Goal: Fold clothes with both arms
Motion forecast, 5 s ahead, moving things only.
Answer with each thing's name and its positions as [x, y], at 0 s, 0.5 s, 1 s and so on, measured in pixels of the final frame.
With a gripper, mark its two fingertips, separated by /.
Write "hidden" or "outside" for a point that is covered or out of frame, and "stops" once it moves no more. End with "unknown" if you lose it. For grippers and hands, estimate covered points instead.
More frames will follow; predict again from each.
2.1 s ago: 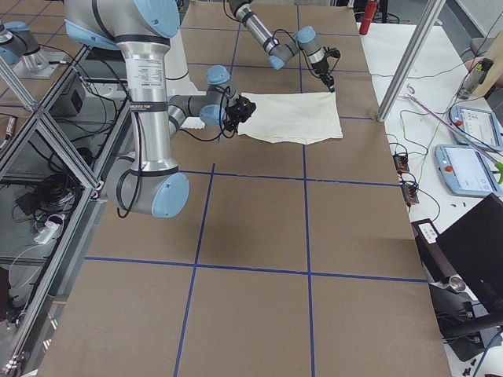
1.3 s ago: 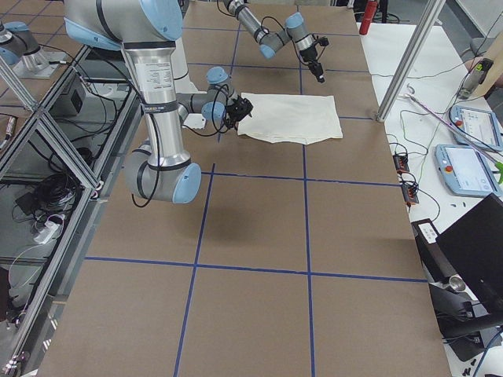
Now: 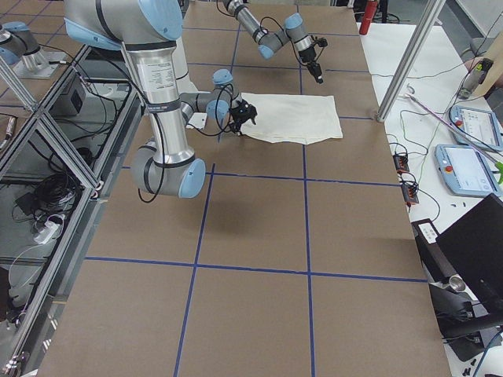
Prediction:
robot's left gripper: [319, 82]/[322, 83] [319, 82]/[321, 83] [318, 82]/[321, 83] [318, 82]/[320, 83] [314, 79]/[316, 80] [285, 80]/[288, 79] [258, 88]/[261, 88] [248, 93]/[251, 94] [245, 94]/[248, 95] [244, 95]/[246, 96] [244, 94]/[244, 94]
robot's right gripper: [254, 125]/[243, 135] [254, 127]/[244, 135] [254, 129]/[246, 135] [251, 132]/[250, 133] [251, 127]/[250, 128] stops

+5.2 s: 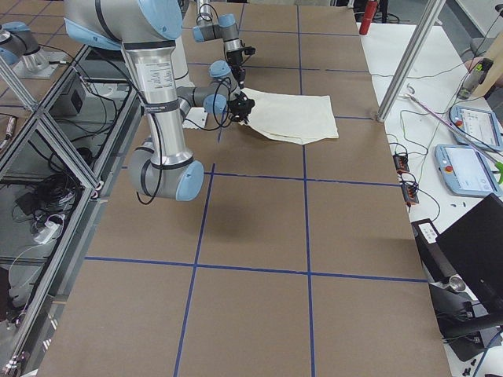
cream folded shirt: [289, 117] [283, 117] [279, 117] [282, 118] [285, 120] [290, 121] [294, 122] [295, 123] stops
robot's left gripper: [242, 90]/[242, 90] [236, 76]/[236, 76] [247, 78]/[247, 78] [263, 84]/[263, 84] [279, 91]/[279, 91] [288, 89]/[288, 89] [298, 83]/[298, 83] [303, 88]/[303, 88] [306, 92]/[306, 92] [312, 91]/[313, 91] [321, 87]/[324, 87]
robot's right gripper: [248, 123]/[247, 123] [236, 113]/[235, 114] [253, 109]/[252, 110] [265, 112]/[264, 112] [272, 115]/[271, 116] [280, 119]/[279, 120] [290, 121]/[289, 122] [298, 126]/[297, 127] [302, 129]/[301, 130] [312, 133]/[308, 137] [321, 127]/[313, 136]

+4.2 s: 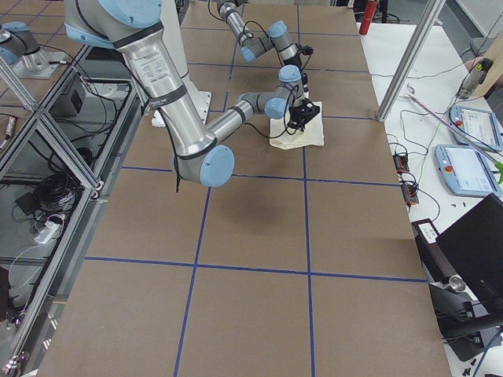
robot's left gripper: [308, 92]/[308, 92] [316, 90]/[317, 91] [324, 84]/[326, 84] [319, 78]/[322, 77] [315, 75]/[318, 75] [315, 75]/[317, 74] [313, 75]/[316, 75] stops
robot's right gripper: [305, 131]/[303, 132] [318, 132]/[311, 139] [321, 124]/[313, 132] [320, 116]/[312, 126] [320, 110]/[310, 123] [313, 110]/[309, 125] [311, 113]/[314, 125] [315, 116]/[321, 124] [319, 118]/[326, 125] [317, 120]/[324, 127] [310, 120]/[318, 127]

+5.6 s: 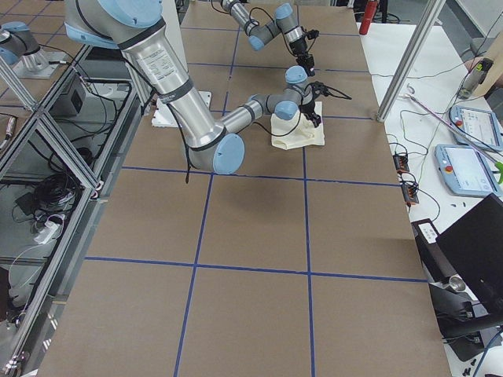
robot's left gripper: [311, 76]/[314, 76] [310, 76]/[313, 76] [306, 71]/[309, 71] [301, 66]/[304, 65] [301, 66]/[303, 65] [301, 66]/[304, 65] [301, 66]/[304, 65] [301, 66]/[303, 65] [300, 70]/[303, 69] [298, 82]/[300, 82] [292, 96]/[292, 96]
robot's right gripper: [309, 120]/[317, 127] [309, 122]/[316, 128] [312, 118]/[313, 128] [317, 122]/[311, 132] [323, 131]/[312, 138] [323, 129]/[311, 134] [320, 126]/[308, 131] [317, 125]/[306, 129] [310, 127]/[306, 128] [314, 128]/[313, 128] [317, 127]/[316, 128]

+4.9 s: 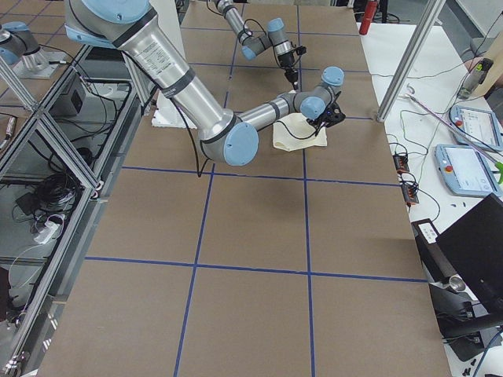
robot's left gripper: [295, 93]/[295, 93] [291, 102]/[291, 102] [285, 101]/[285, 101] [273, 102]/[273, 102] [266, 101]/[266, 101] [278, 92]/[279, 92] [287, 99]/[288, 99] [289, 103]/[291, 103] [290, 105]/[292, 105] stops

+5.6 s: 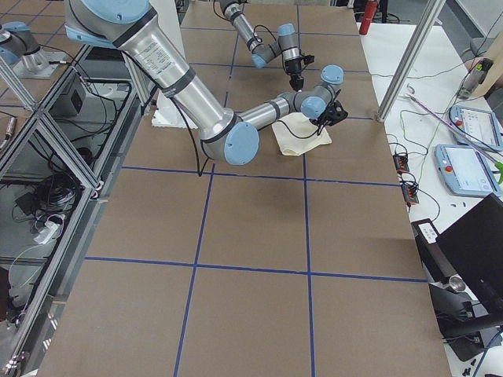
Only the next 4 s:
robot's left gripper: [300, 98]/[300, 98] [301, 98]/[301, 98] [301, 99]/[301, 99] [301, 97]/[304, 97] [308, 76]/[311, 75] [311, 42]/[311, 43] [313, 11]/[311, 13] outside outside
robot's right gripper: [320, 127]/[320, 127] [322, 128]/[322, 128] [324, 128]/[323, 128] [335, 125]/[323, 134] [346, 135]/[333, 148] [346, 175]/[338, 194] [331, 223]/[329, 248] [303, 232]/[302, 259] [286, 219]/[287, 245]

